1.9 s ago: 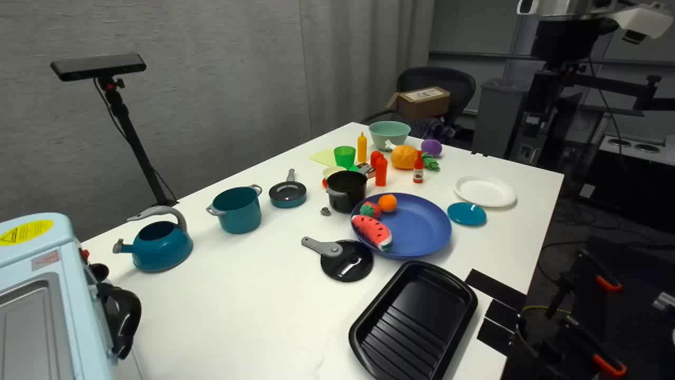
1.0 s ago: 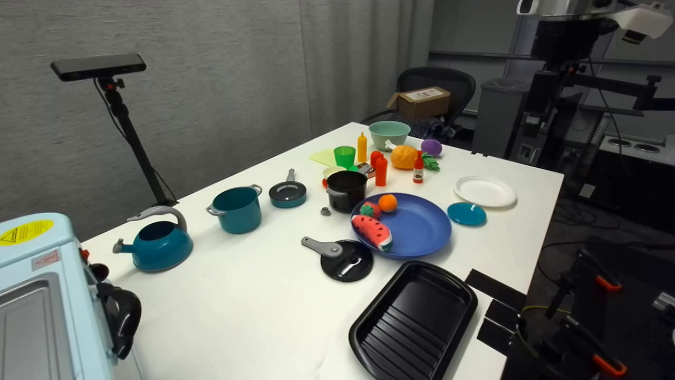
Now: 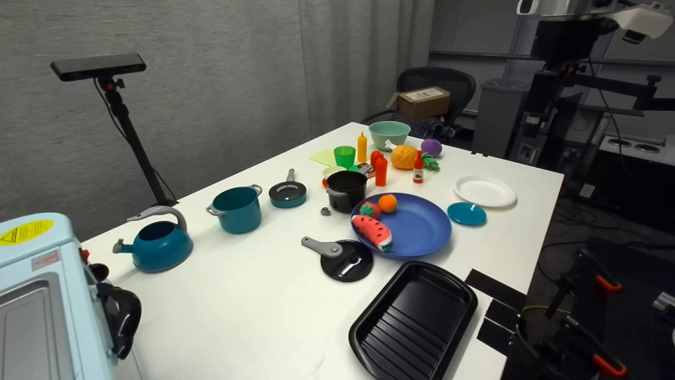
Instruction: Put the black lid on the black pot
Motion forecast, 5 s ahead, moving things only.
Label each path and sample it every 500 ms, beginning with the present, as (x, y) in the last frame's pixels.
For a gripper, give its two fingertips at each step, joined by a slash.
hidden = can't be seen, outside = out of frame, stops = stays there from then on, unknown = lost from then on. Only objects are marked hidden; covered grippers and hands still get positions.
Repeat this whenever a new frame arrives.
black lid with gray handle: (344, 259) (344, 259) (344, 259) (344, 259) (344, 259) (344, 259) (344, 259) (344, 259) (344, 259) (339, 257) (336, 238)
gripper: (542, 120)/(530, 135) (506, 123)/(492, 137) (425, 150)/(410, 167) (389, 171)/(374, 189) (389, 168)/(374, 187) (380, 172)/(364, 192) (340, 204)/(325, 228) (333, 221)/(312, 244) (328, 236)/(305, 256) (315, 241)/(305, 250) (299, 221)/(292, 226)

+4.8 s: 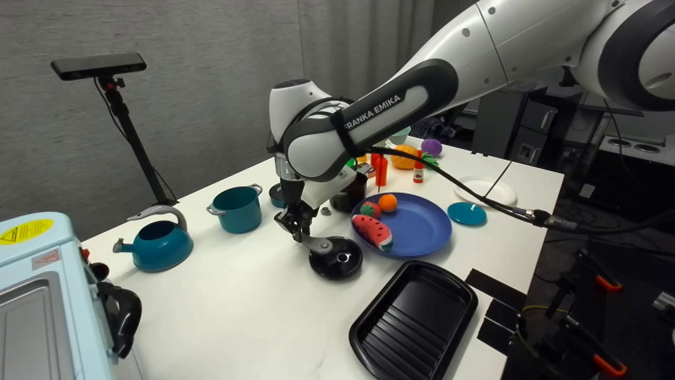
black lid with gray handle: (332, 255) (341, 212) (349, 168) (350, 159) (348, 172) (347, 177) stops
gripper: (306, 235)/(300, 241) (297, 187)/(290, 192) (331, 138)/(323, 140) (357, 140)/(349, 140) (353, 156)/(345, 154) (352, 160)/(344, 159) (354, 164)/(346, 163) (356, 162)/(348, 161) (353, 159)/(345, 159) (347, 154)/(339, 154) (354, 164)/(346, 163)

